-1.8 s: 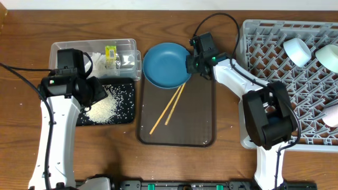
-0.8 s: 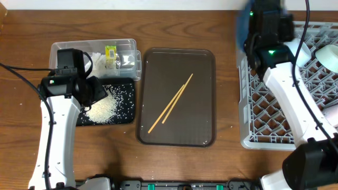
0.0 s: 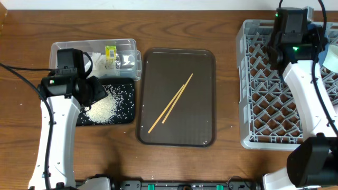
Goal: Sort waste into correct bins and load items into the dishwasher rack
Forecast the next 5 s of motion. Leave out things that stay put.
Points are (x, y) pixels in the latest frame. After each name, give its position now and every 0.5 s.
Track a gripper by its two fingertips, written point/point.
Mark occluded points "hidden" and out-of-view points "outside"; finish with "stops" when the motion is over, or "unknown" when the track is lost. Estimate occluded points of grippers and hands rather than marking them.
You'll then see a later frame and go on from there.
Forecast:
blue plate: (303, 52) (289, 57) (301, 50) (293, 58) (302, 52) (301, 54) hidden hidden hidden (279, 66) (279, 66)
robot's right gripper: (327, 40)/(327, 40) (318, 35)/(318, 35) (323, 32)/(323, 32) (316, 36)/(316, 36) (318, 35)/(318, 35) (314, 39)/(314, 39) (280, 50)/(285, 48) (268, 53)/(283, 49) (244, 42)/(262, 37) (190, 69)/(202, 64) (170, 97)/(181, 93)

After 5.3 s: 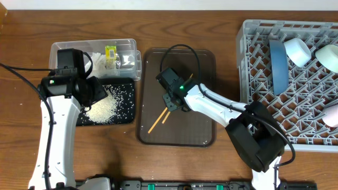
wooden chopstick: (166, 109) (163, 108) (160, 107) (158, 107) (159, 107) (159, 107) (159, 107) (159, 107) (159, 107) (161, 106) (166, 106)
wooden chopstick: (177, 99) (182, 98) (186, 98) (202, 89) (245, 77) hidden hidden hidden hidden hidden hidden
robot's right gripper: (172, 102)/(182, 99) (178, 106)/(186, 103) (187, 106)/(187, 106) (207, 94)/(207, 94) (248, 83)/(248, 83) (256, 92)/(257, 92) (249, 82)/(257, 82) (185, 79)/(198, 75) (157, 110)/(168, 102) (166, 114)/(171, 110) (174, 112)/(174, 112)

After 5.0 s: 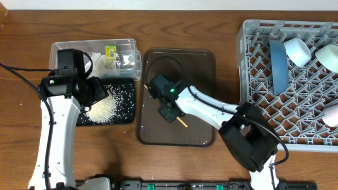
wooden chopstick: (166, 106) (199, 83) (240, 71) (256, 76) (255, 81) (254, 87) (252, 91) stops
robot's left gripper: (86, 101)/(102, 92) (86, 101)/(102, 92) (86, 101)/(102, 92) (85, 101)/(102, 92) (84, 101)/(103, 91) (97, 93)/(120, 87) (95, 103)/(119, 98) (88, 110)/(116, 105) stops
robot's right gripper: (174, 112)/(174, 112) (203, 85)/(203, 85) (254, 81)/(254, 81) (258, 85)/(258, 85) (252, 85)/(260, 86) (238, 67)/(250, 69) (256, 68)/(266, 70) (257, 85)/(286, 92) (255, 99)/(283, 107) (254, 104)/(282, 111) (248, 115)/(276, 119)

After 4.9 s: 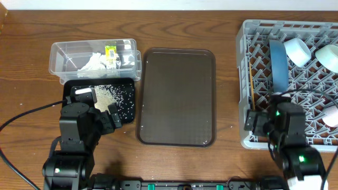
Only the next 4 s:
robot's left gripper: (88, 109)/(116, 104) (88, 109)/(116, 104) (88, 109)/(116, 104) (88, 109)/(116, 104) (88, 109)/(116, 105) (88, 111)/(117, 106) (90, 117)/(116, 112) (91, 109)/(118, 107) (91, 109)/(118, 107)
robot's right gripper: (249, 112)/(277, 117) (249, 105)/(277, 108) (253, 106)/(280, 110) (249, 108)/(277, 108) stops

